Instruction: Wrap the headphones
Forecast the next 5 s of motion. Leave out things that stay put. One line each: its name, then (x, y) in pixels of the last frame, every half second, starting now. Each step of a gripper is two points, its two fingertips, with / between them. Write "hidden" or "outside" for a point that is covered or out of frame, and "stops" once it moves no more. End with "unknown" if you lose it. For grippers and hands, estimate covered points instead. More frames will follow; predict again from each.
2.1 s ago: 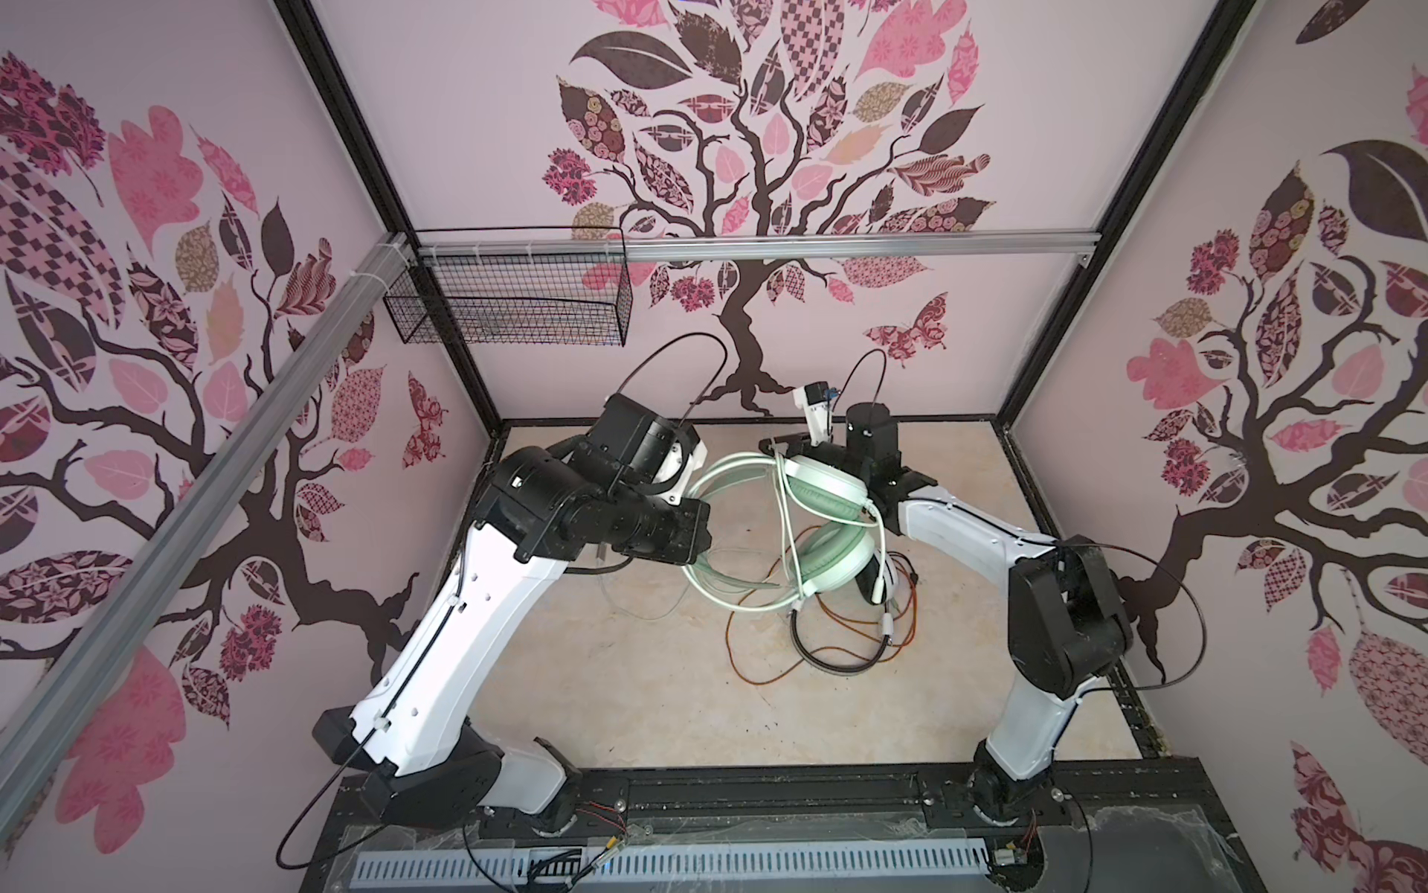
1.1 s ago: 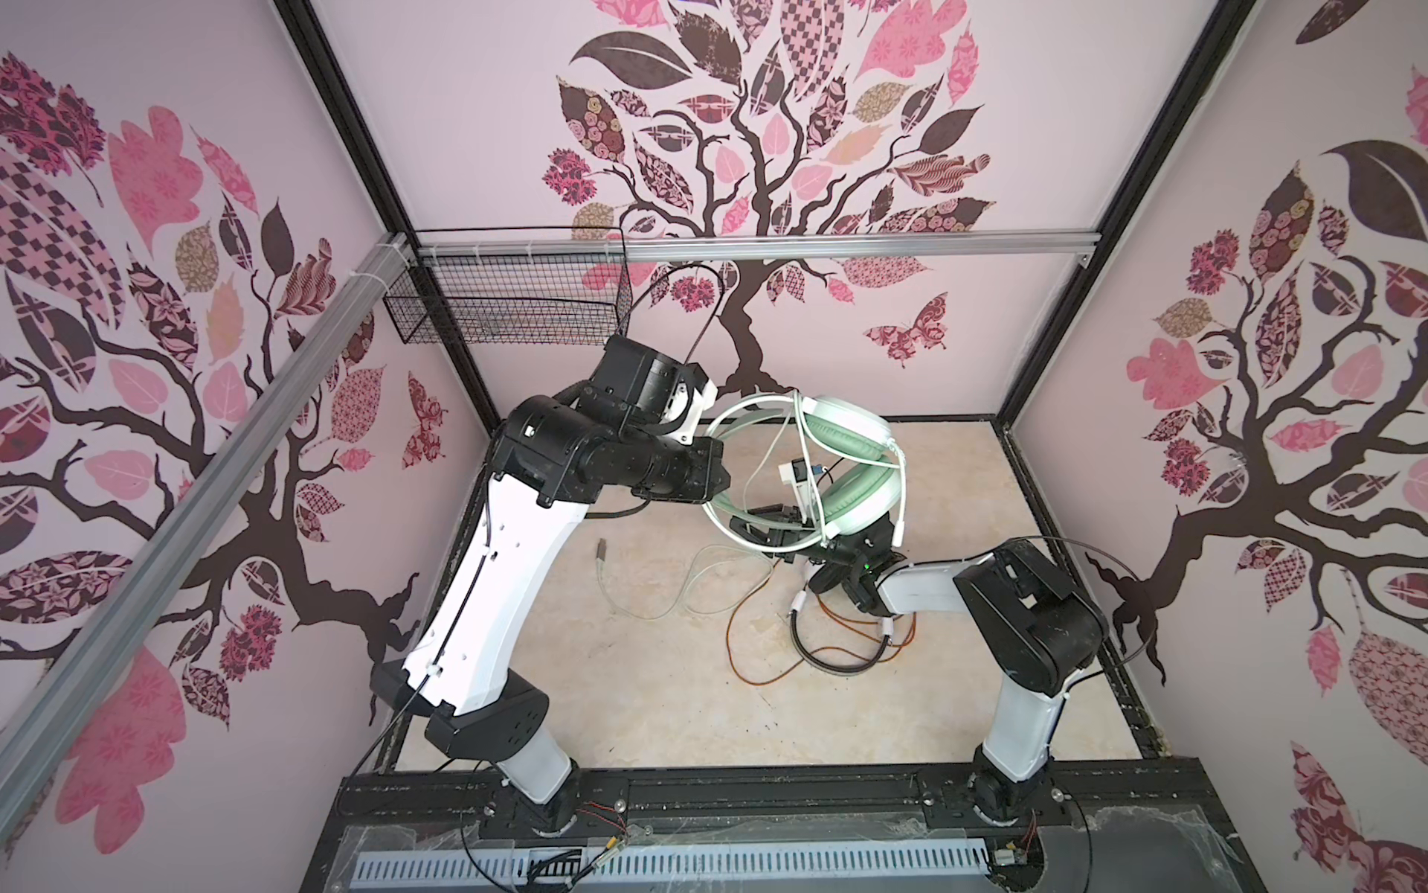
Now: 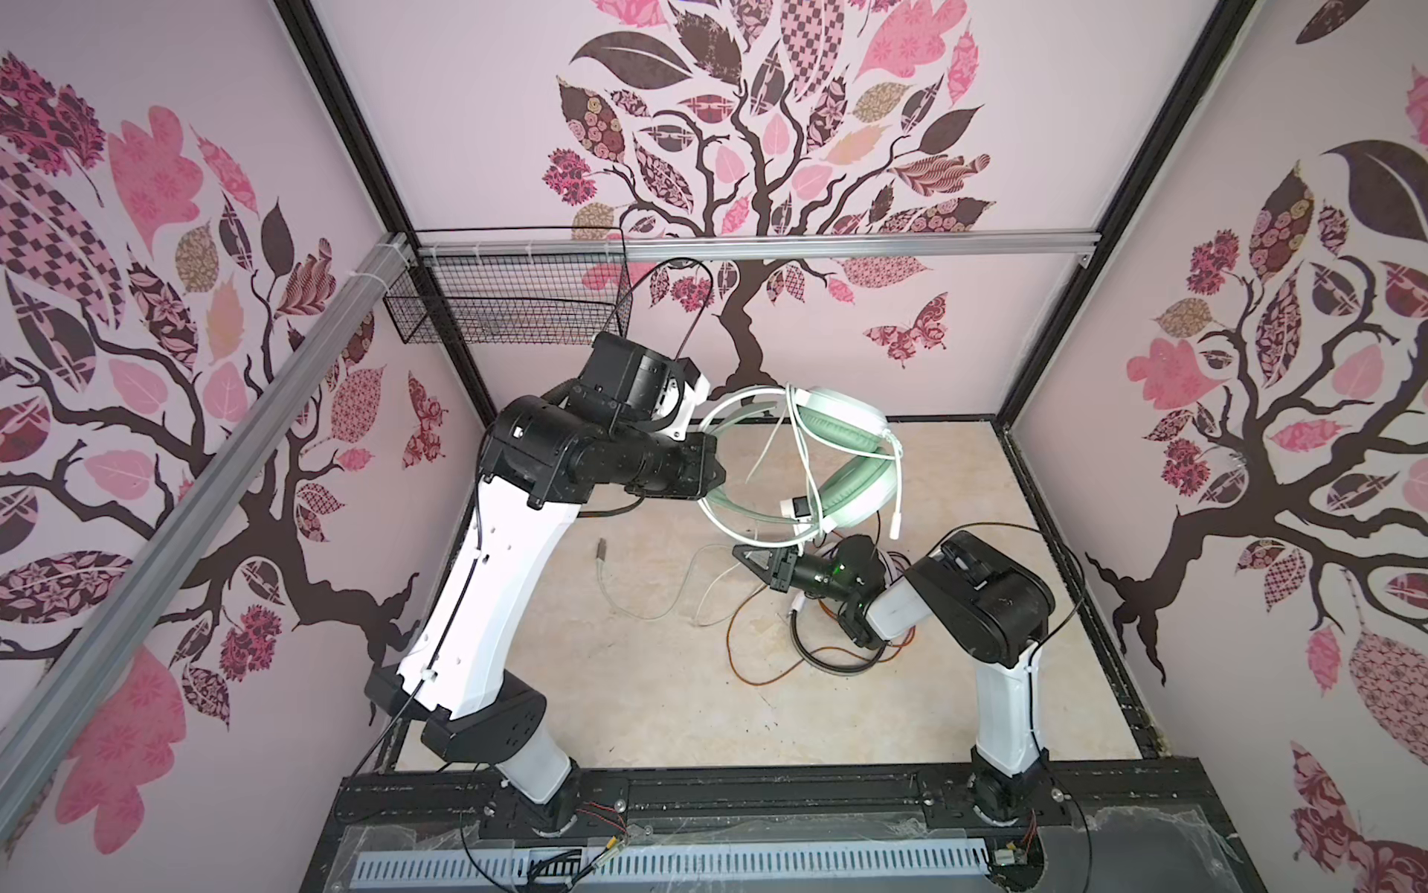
mint green headphones: (797, 467) (769, 468) (741, 470) (720, 478) (727, 510) (733, 550) (741, 596) (759, 614) (766, 609) stops
robot's left gripper: (718, 475)/(720, 475) (697, 460)/(699, 459) (658, 452)/(660, 452) (648, 487)/(650, 488) (641, 491)/(643, 491) (666, 525)/(668, 525) (664, 587)/(667, 588) (685, 607)/(687, 608) stops
robot's right gripper: (734, 550)/(735, 549) (749, 607)/(750, 606) (773, 635)/(774, 633) (788, 604)/(790, 601) (811, 560)/(814, 558) (813, 524)/(819, 519) (789, 509)/(823, 481) (826, 519)/(864, 503) (847, 611)/(877, 601) (803, 634)/(817, 614) (803, 602)/(804, 600)

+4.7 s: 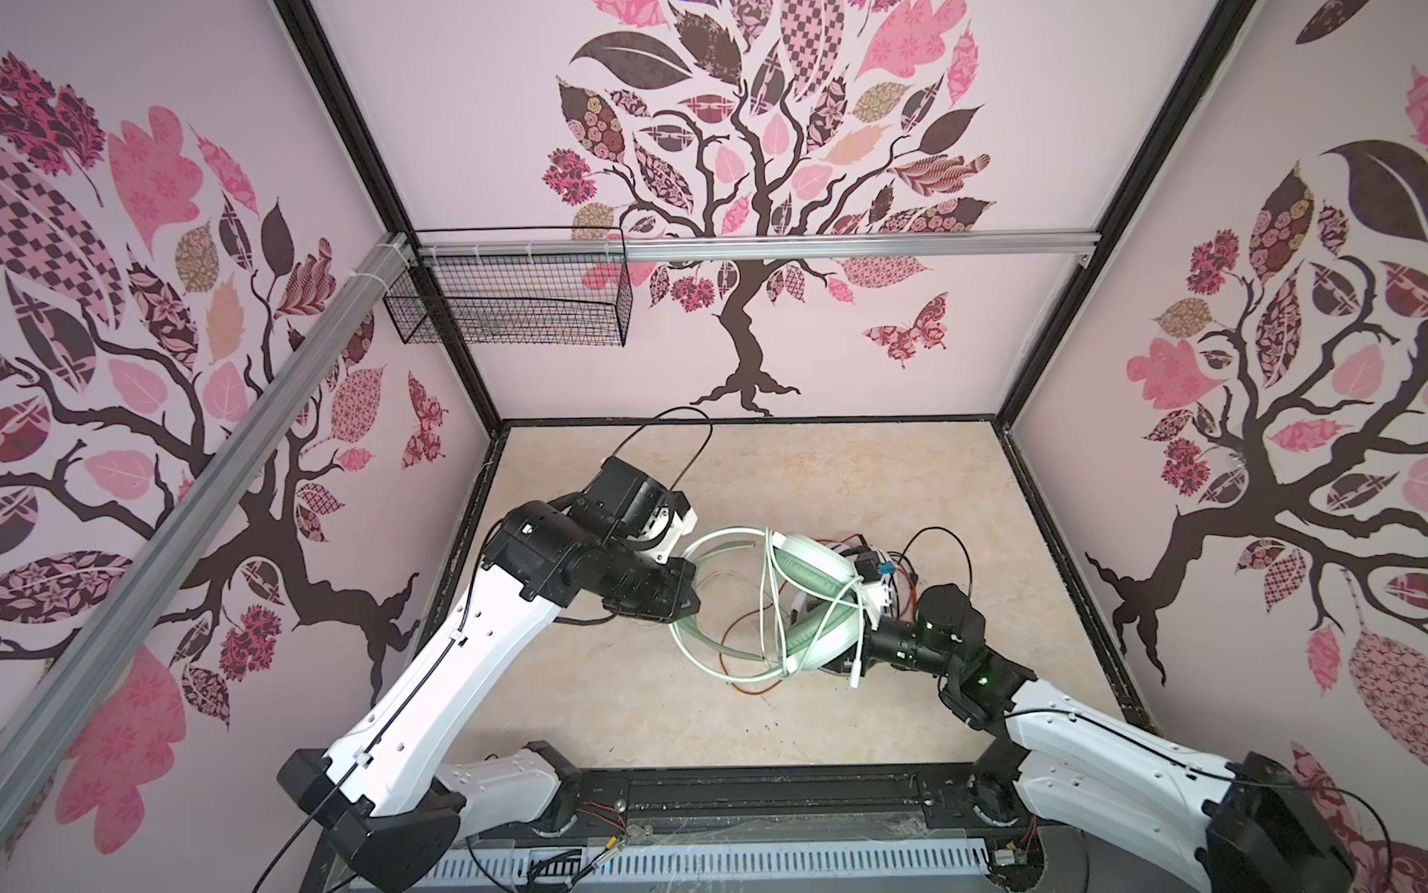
mint green headphones: (768, 605) (769, 607) (776, 627) (784, 635) (774, 622) (759, 604) (744, 586) (743, 582) (747, 581) (751, 589) (749, 609)
robot's left gripper: (694, 607)/(696, 608) (696, 610)/(698, 610) (701, 632)/(703, 632) (716, 638)/(718, 638) (715, 640)/(716, 641) (697, 634)/(699, 634) (681, 607)/(683, 607) (681, 602)/(683, 601) (682, 600)/(683, 599) (690, 607)/(692, 607) (682, 623)/(684, 623)
robot's right gripper: (794, 630)/(806, 608) (823, 579)/(825, 577) (810, 478)/(812, 476) (758, 452)/(760, 450) (740, 473)/(742, 470) (788, 457)/(790, 454) (802, 466)/(804, 463) (794, 465)/(796, 462) (724, 477)/(726, 474) (694, 445)/(697, 442) (714, 433)/(716, 431)

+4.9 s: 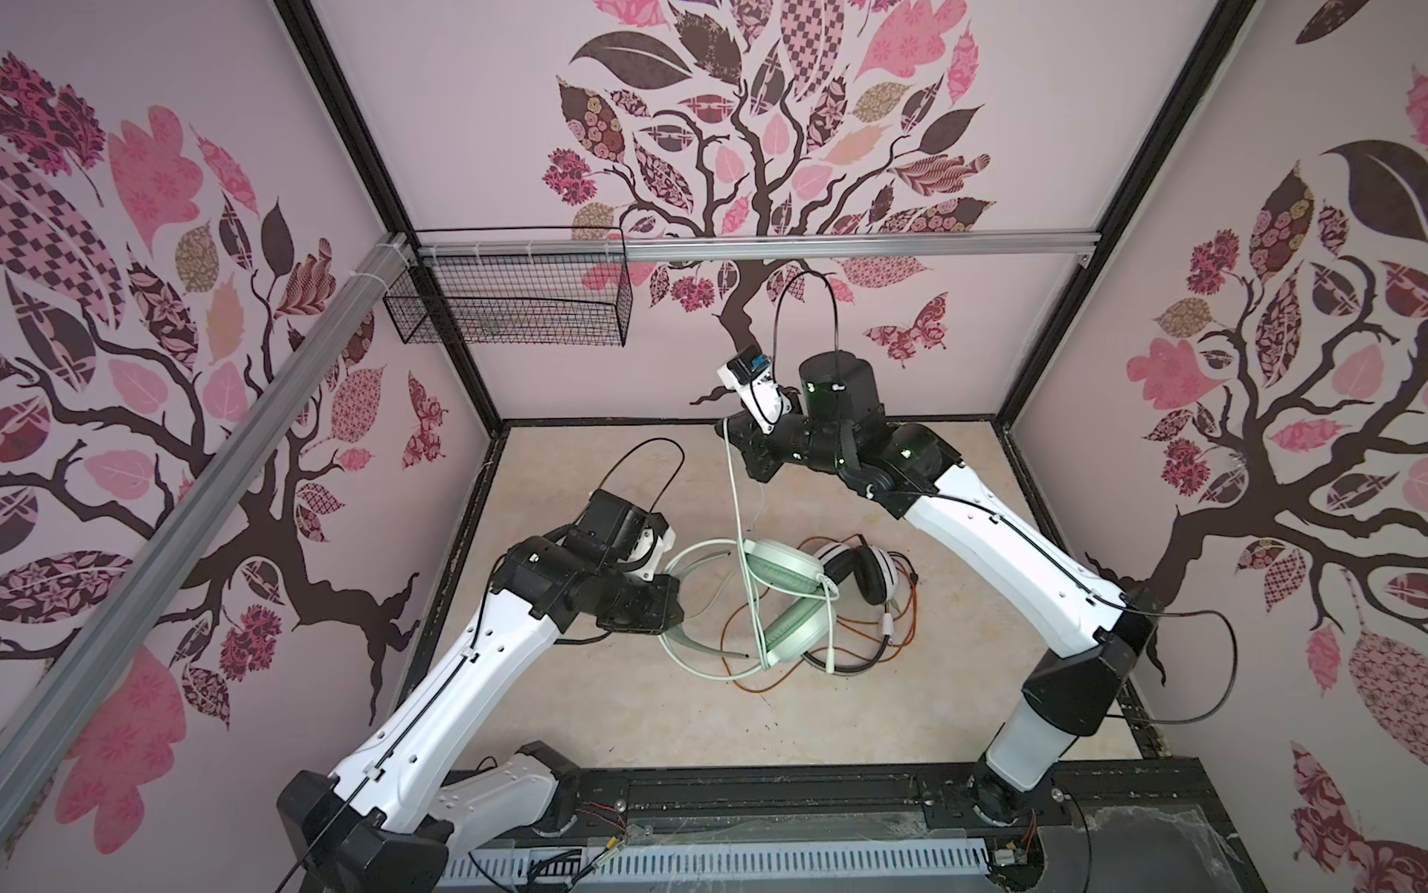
mint green headphones: (747, 607) (751, 611) (752, 599) (758, 567) (774, 507) (781, 478) (772, 453) (734, 426) (703, 453) (699, 466) (690, 405)
robot's left gripper: (679, 619)/(681, 619) (684, 627)/(686, 627) (682, 615)/(684, 615) (681, 586)/(683, 586) (698, 519)/(700, 519) (703, 493)/(705, 493) (698, 473)/(700, 473) (672, 442)/(674, 442) (631, 464)/(633, 464) (621, 477)/(624, 477) (599, 401)/(601, 401)
robot's right gripper: (717, 427)/(720, 425) (703, 453)/(705, 451) (711, 516)/(712, 514) (725, 548)/(738, 538) (728, 545)/(744, 530) (734, 538)/(748, 526) (747, 547)/(748, 546) (755, 600)/(757, 599) (781, 573)/(783, 571) (785, 562)/(788, 560) (791, 506)/(797, 504)

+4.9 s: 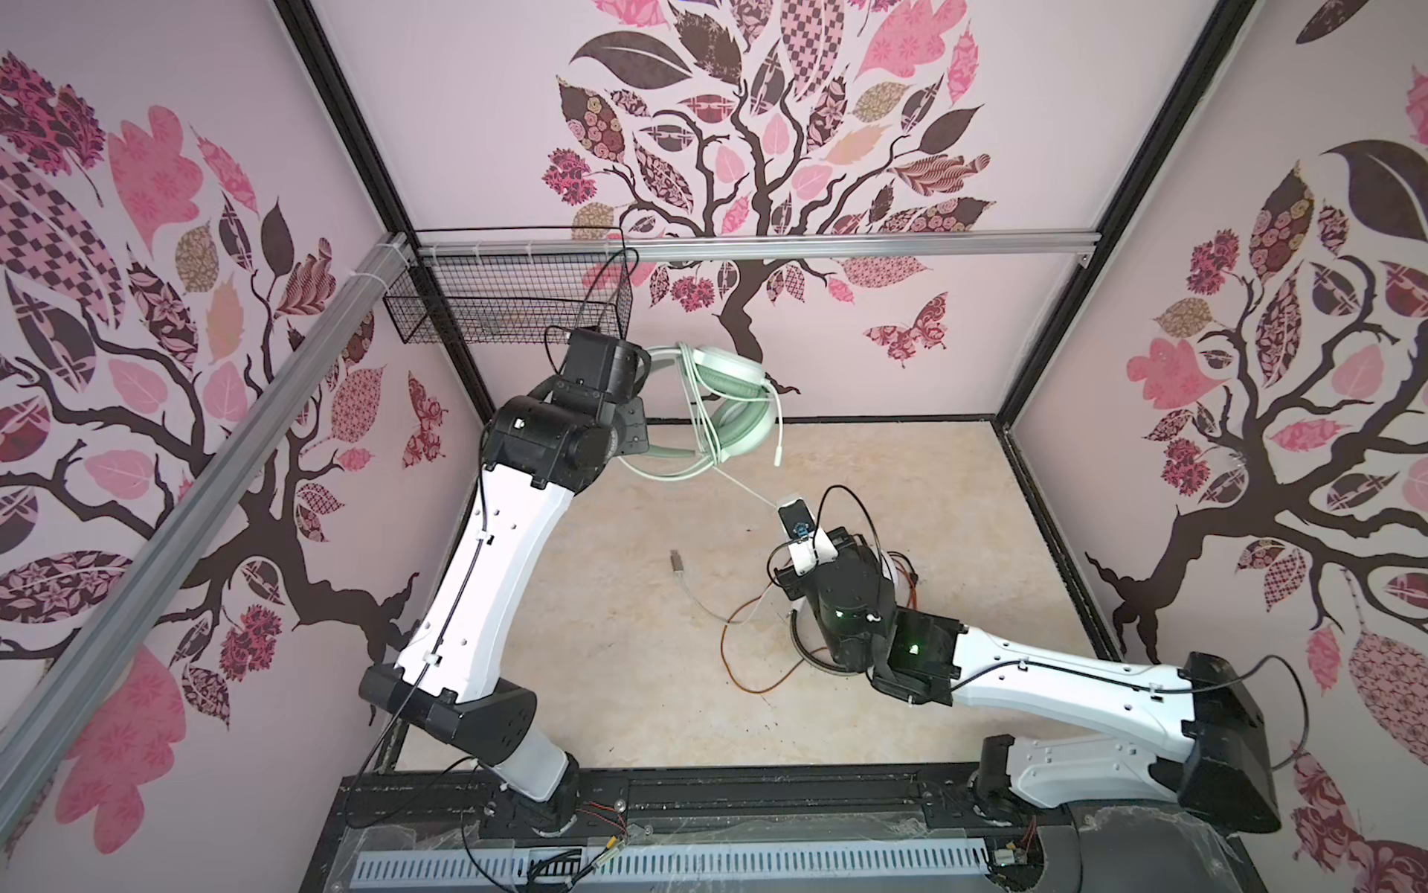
mint green headphones: (694, 411) (672, 384) (658, 367) (658, 368) (658, 369) (660, 364) (656, 337) (623, 339) (637, 392) (680, 479) (728, 567)
robot's left gripper: (606, 420)/(608, 420) (568, 388)/(570, 388) (564, 387)/(566, 386) (563, 388)/(566, 388) (564, 388)/(567, 388) (560, 384)/(563, 384) (570, 359)/(572, 359) (522, 350)/(525, 349) (541, 392)/(543, 392) (611, 477)/(612, 477) (665, 568)/(667, 569)
robot's right gripper: (791, 515)/(795, 514) (824, 475)/(848, 472) (718, 529)/(745, 513) (685, 505)/(716, 497) (691, 498)/(714, 492) (756, 531)/(759, 530) (776, 580)/(779, 579) (834, 569)/(838, 568) (894, 518)/(898, 516) (893, 469)/(897, 467) (864, 392)/(868, 390)

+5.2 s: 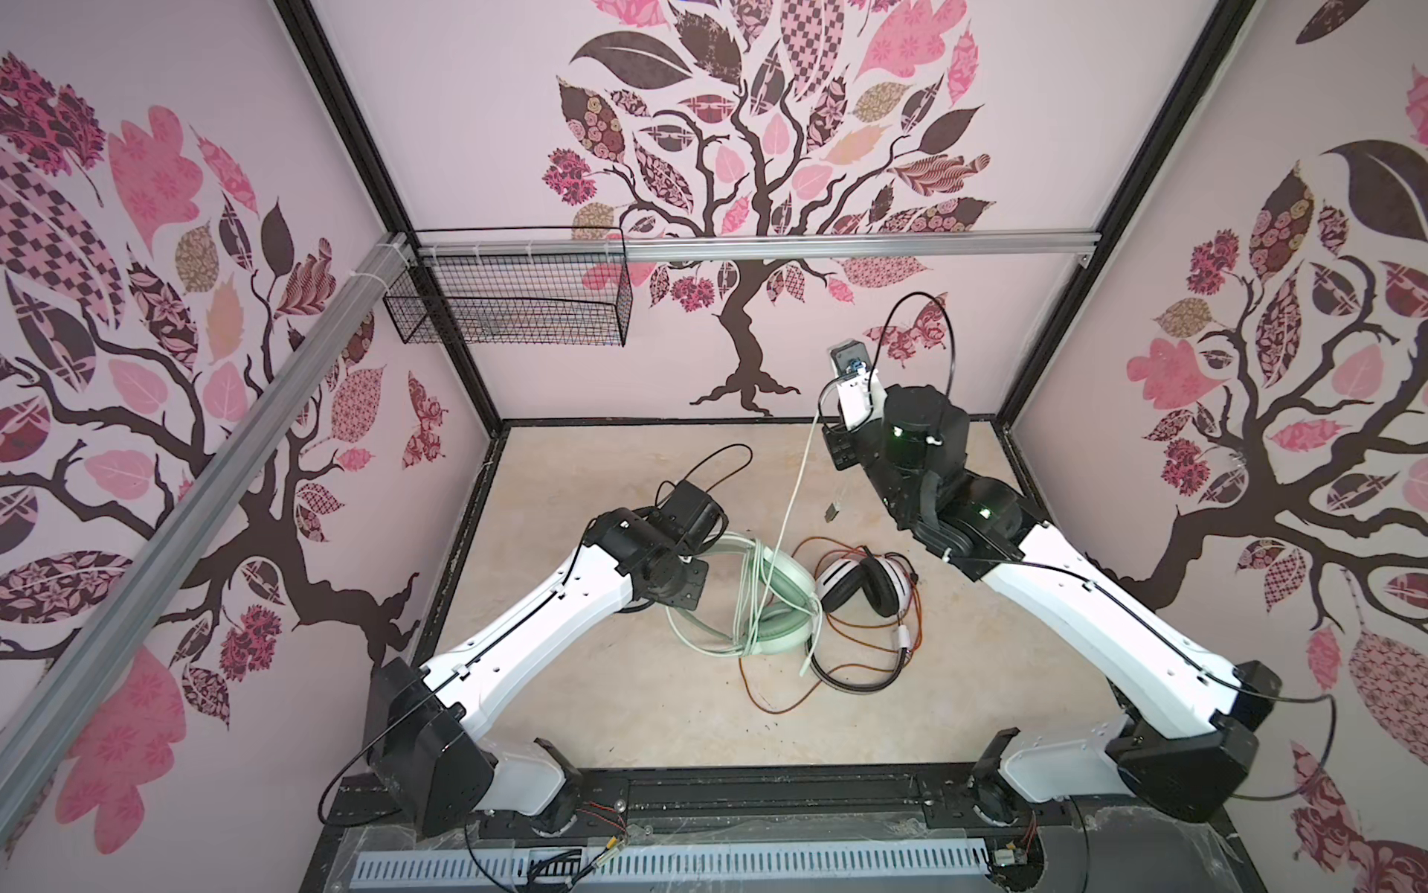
mint green headphones: (743, 596) (760, 610) (775, 611) (779, 563) (782, 516) (786, 476) stops
robot's left gripper: (675, 585)/(677, 586) (712, 604)/(714, 605) (708, 606)/(709, 607) (711, 509)/(713, 510) (700, 477)/(703, 478) (698, 474)/(700, 474) (695, 463)/(697, 464) stops
robot's right gripper: (841, 386)/(845, 385) (811, 392)/(814, 391) (805, 446)/(807, 446) (766, 495)/(775, 492) (761, 524)/(775, 520) (784, 566)/(801, 558) (767, 597)/(778, 583) (772, 595)/(788, 580) (754, 562)/(776, 550) (747, 569)/(755, 565) (755, 580)/(758, 578)

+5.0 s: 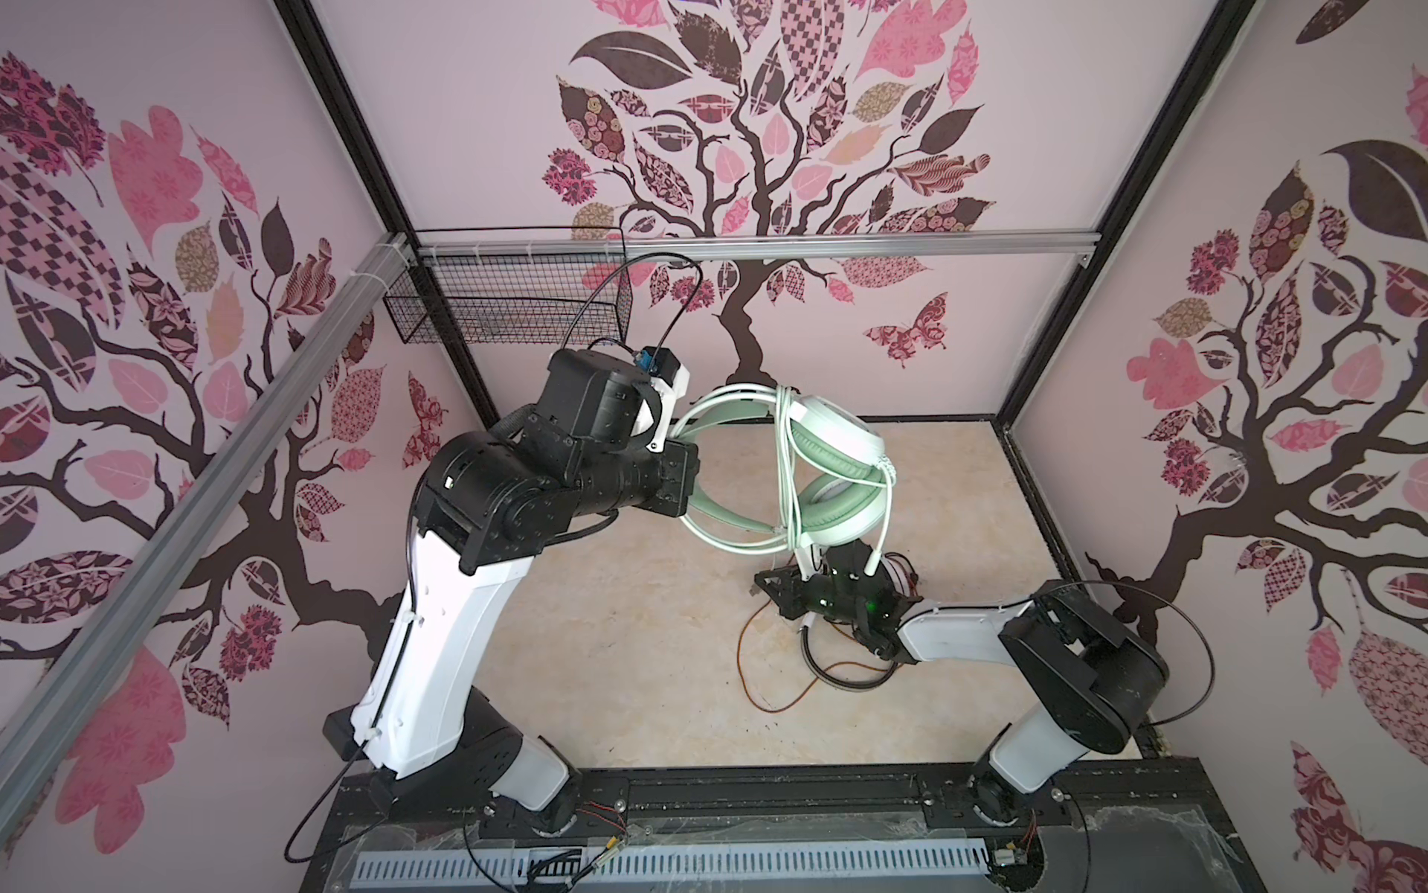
mint green headphones: (785, 469) (762, 480) (739, 494) (724, 524) (732, 570) (753, 628) (765, 663) (768, 666) (769, 677) (747, 643) (689, 560)
robot's left gripper: (691, 463)/(694, 463) (670, 459)/(672, 460) (657, 481)/(659, 482) (647, 518)/(649, 518) (658, 558)/(660, 559) (683, 639)/(685, 639) (701, 666)/(703, 667) (704, 673)/(706, 673) (705, 683)/(707, 683) (687, 657)/(689, 657) (634, 574)/(635, 572)
robot's right gripper: (755, 580)/(758, 578) (736, 678)/(739, 674) (732, 744)/(735, 737) (729, 749)/(731, 741) (735, 648)/(738, 643) (740, 594)/(743, 593) (729, 589)/(733, 590) (741, 579)/(751, 584) (743, 573)/(757, 579) (802, 552)/(826, 546) (829, 621)/(854, 618)

